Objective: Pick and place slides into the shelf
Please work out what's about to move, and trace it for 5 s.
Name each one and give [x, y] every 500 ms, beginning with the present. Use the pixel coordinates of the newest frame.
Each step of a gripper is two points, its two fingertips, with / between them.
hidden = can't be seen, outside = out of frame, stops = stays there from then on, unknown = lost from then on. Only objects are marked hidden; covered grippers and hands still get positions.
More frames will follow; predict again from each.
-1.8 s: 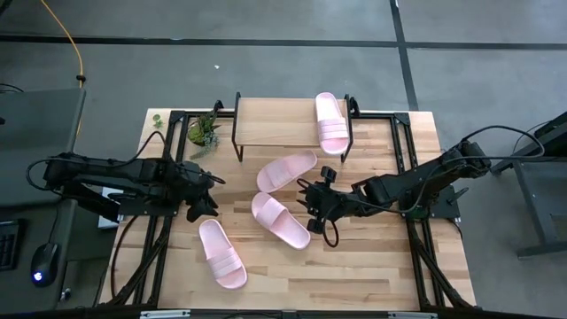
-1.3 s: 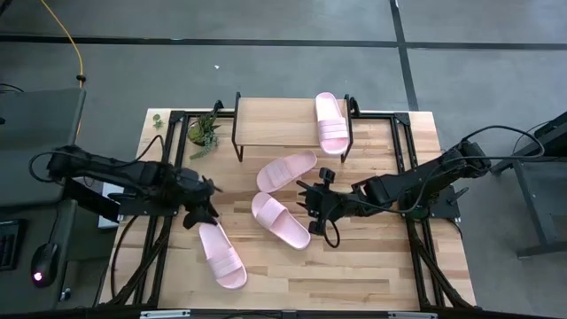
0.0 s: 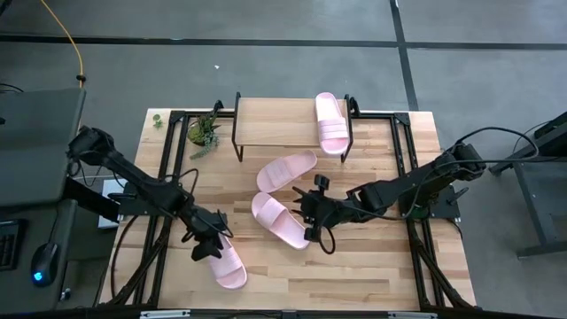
pink slide sandal: [222, 253] [222, 253] [222, 253] [227, 255] [232, 256] [238, 256] [246, 246] [259, 235] [264, 232] stops
robot's left gripper: [222, 251]/[220, 258] [223, 255]/[221, 262] [224, 254]/[221, 262] [223, 256]/[222, 260] [224, 258]/[223, 260] [233, 263]/[233, 264] [240, 255]/[240, 255] [253, 238]/[253, 238] [257, 236]/[257, 236] stops
robot's right gripper: [292, 209]/[294, 202] [292, 211]/[293, 204] [292, 210]/[293, 203] [292, 209]/[293, 202] [292, 209]/[293, 202] [292, 215]/[293, 207] [296, 214]/[298, 206] [296, 219]/[297, 212] [294, 222]/[295, 216] [277, 241]/[277, 235] [277, 247]/[275, 238]

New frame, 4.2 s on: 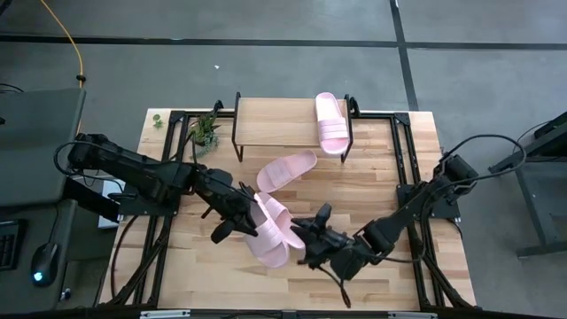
pink slide sandal: [265, 232] [264, 231] [264, 231] [264, 231] [265, 231] [264, 230] [264, 230] [264, 229] [265, 226] [266, 221] [270, 209]
robot's left gripper: [257, 234]/[257, 235] [257, 233]/[257, 234] [257, 234]/[257, 234] [258, 234]/[257, 235] [258, 234]/[257, 235] [259, 234]/[258, 235] [259, 234]/[258, 235] [258, 233]/[257, 235] [258, 230]/[257, 232] [262, 224]/[260, 230] [266, 209]/[263, 220]
robot's right gripper: [290, 227]/[291, 221] [273, 244]/[273, 238] [277, 247]/[276, 238] [276, 239]/[274, 230] [274, 237]/[273, 230] [273, 235]/[273, 230] [272, 233]/[272, 231] [272, 232]/[272, 231] [271, 226]/[271, 226] [271, 221]/[271, 221] [275, 214]/[275, 214]

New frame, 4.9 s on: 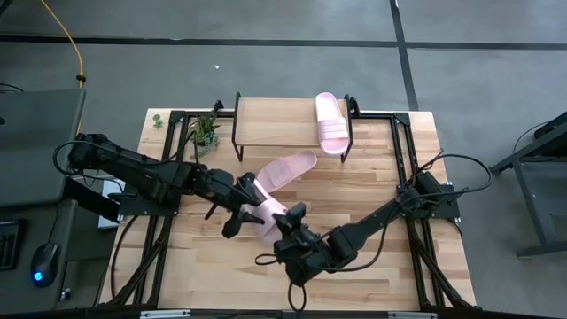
pink slide sandal: [268, 213] [275, 194] [281, 175] [297, 151] [317, 128] [332, 108] [317, 94] [314, 77] [315, 89] [312, 102] [302, 114]
robot's left gripper: [267, 211]/[264, 222] [253, 203]/[250, 215] [244, 197]/[241, 209] [245, 190]/[242, 203] stops
robot's right gripper: [274, 215]/[274, 215] [278, 209]/[278, 209] [293, 182]/[293, 182] [308, 156]/[308, 156] [327, 141]/[327, 141] [359, 117]/[359, 117] [335, 92]/[335, 92] [330, 75]/[330, 75] [328, 93]/[328, 93] [326, 110]/[326, 110] [314, 123]/[314, 123]

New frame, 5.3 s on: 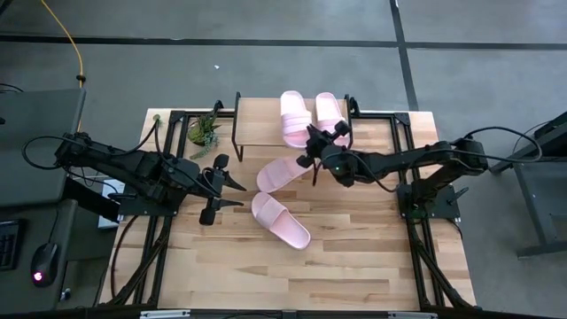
pink slide sandal: [296, 119] [298, 120] [301, 121] [303, 122] [305, 123] stops
robot's right gripper: [309, 126]/[309, 126] [310, 124]/[310, 124] [314, 130]/[314, 130] [316, 131]/[316, 131] [315, 132]/[315, 132] [317, 133]/[317, 133] [315, 135]/[316, 135] [315, 136]/[320, 132] [314, 139]/[319, 134] [312, 140]/[317, 135] [320, 137]/[326, 132]

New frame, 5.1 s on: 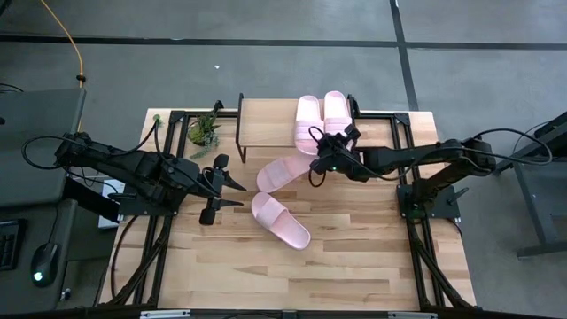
robot's left gripper: [246, 191]/[243, 203] [246, 191]/[243, 203] [246, 191]/[243, 203] [245, 192]/[243, 204] [245, 192]/[243, 204] [243, 194]/[242, 205] [249, 205]/[248, 216] [250, 207]/[249, 217] [248, 207]/[247, 218] [250, 211]/[249, 221] [252, 212]/[251, 222]
robot's right gripper: [319, 139]/[325, 134] [318, 141]/[323, 136] [320, 140]/[325, 134] [314, 155]/[319, 149] [306, 180]/[308, 173] [304, 189]/[306, 182] [304, 201]/[305, 194] [305, 205]/[306, 198] [304, 211]/[305, 204] stops

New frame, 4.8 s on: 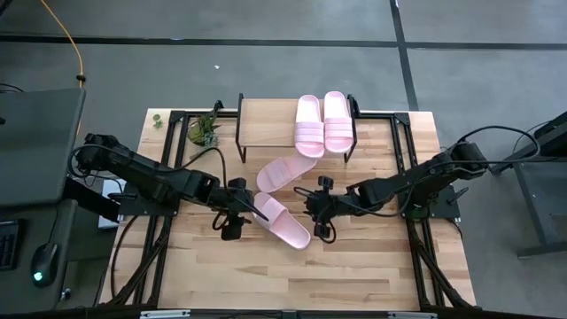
pink slide sandal: [280, 221] [280, 221] [280, 221] [280, 221] [280, 221] [280, 220] [282, 219] [283, 218] [288, 219] [295, 227] [298, 237]
robot's left gripper: [252, 212]/[250, 222] [252, 212]/[251, 223] [252, 212]/[251, 223] [253, 213]/[252, 223] [253, 213]/[252, 223] [254, 214]/[253, 224] [254, 214]/[253, 224] [256, 214]/[254, 224] [260, 214]/[257, 224] [264, 215]/[260, 225] [267, 227]/[262, 237]
robot's right gripper: [303, 212]/[304, 205] [304, 211]/[304, 203] [292, 209]/[292, 202] [289, 210]/[289, 203] [284, 216]/[283, 209] [281, 210]/[280, 203] [281, 206]/[281, 203] [281, 204]/[281, 204] [284, 204]/[284, 204] [290, 214]/[290, 214] [291, 222]/[291, 222]

